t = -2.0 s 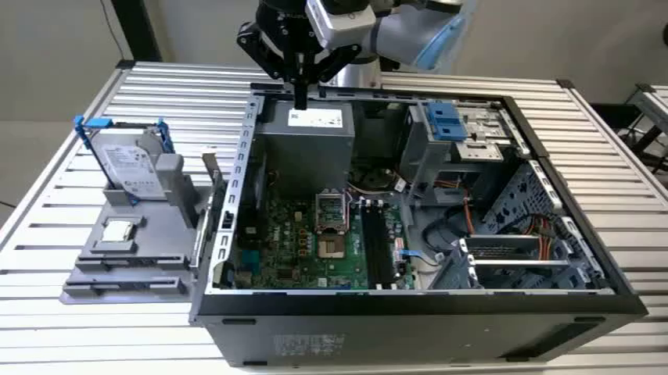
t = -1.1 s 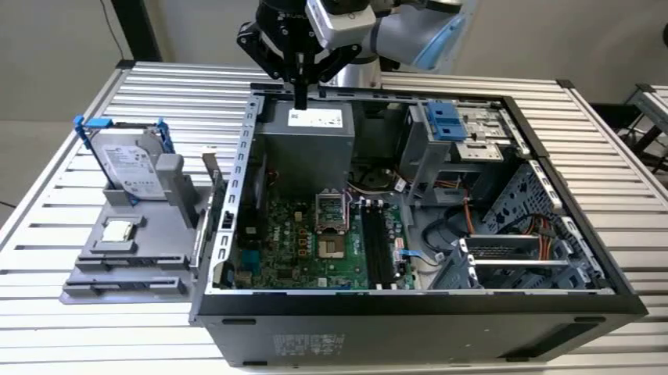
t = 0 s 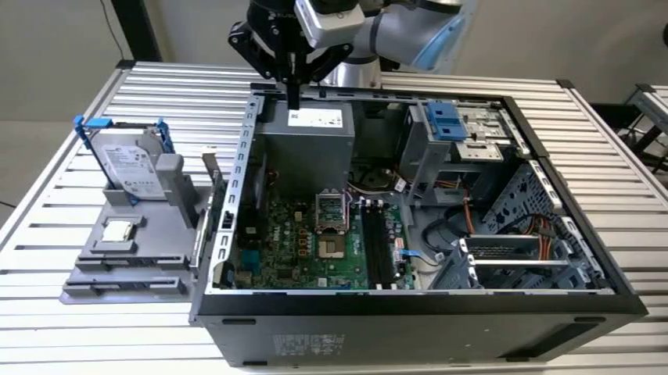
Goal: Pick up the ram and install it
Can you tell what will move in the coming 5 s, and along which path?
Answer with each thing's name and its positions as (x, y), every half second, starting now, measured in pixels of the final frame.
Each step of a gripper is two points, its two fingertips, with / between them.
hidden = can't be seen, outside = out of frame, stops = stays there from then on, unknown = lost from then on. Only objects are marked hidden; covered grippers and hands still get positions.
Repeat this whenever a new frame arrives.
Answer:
black robot gripper: (291, 108)/(296, 108) (282, 108)/(289, 108) (274, 108)/(280, 108) (265, 108)/(271, 108) (257, 107)/(263, 107) (248, 107)/(254, 107) (239, 107)/(245, 107) (229, 107)/(235, 107) (216, 106)/(222, 106) (205, 106)/(211, 106) (193, 106)/(200, 106)

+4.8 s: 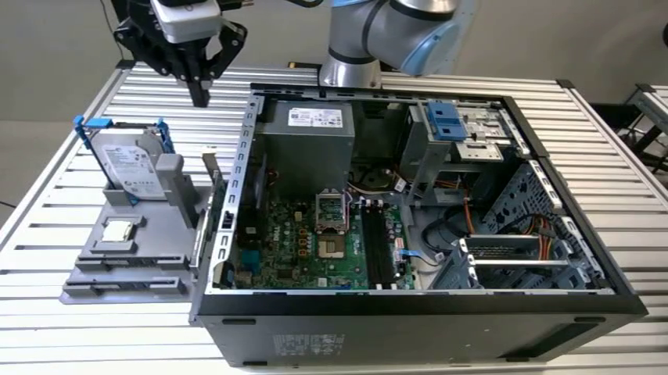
black robot gripper: (198, 106)/(205, 106) (186, 106)/(192, 106) (173, 106)/(179, 106) (162, 105)/(168, 105) (151, 105)/(158, 105) (140, 105)/(146, 105) (127, 104)/(133, 104) (112, 104)/(119, 104) (103, 104)/(110, 104) (96, 104)/(102, 104) (88, 103)/(94, 103)

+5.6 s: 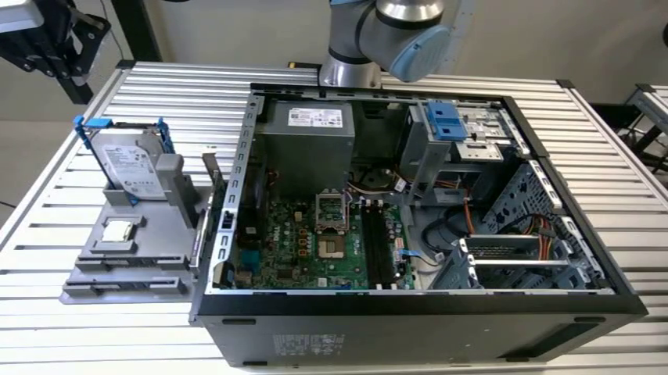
black robot gripper: (78, 103)/(85, 103) (78, 104)/(84, 104) (77, 105)/(84, 105) (75, 108)/(81, 108) (72, 112)/(79, 112) (69, 117)/(76, 117) (66, 122)/(73, 122) (59, 131)/(67, 131) (53, 140)/(60, 140) (47, 149)/(54, 149) (39, 163)/(46, 163)

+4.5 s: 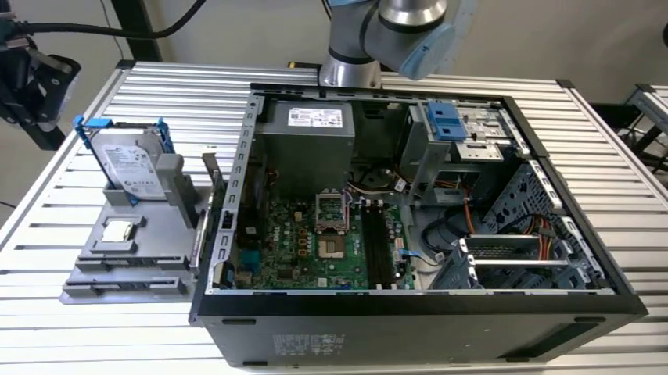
black robot gripper: (47, 149)/(54, 149) (39, 163)/(46, 163) (31, 177)/(38, 177) (23, 191)/(31, 191) (19, 199)/(26, 199) stops

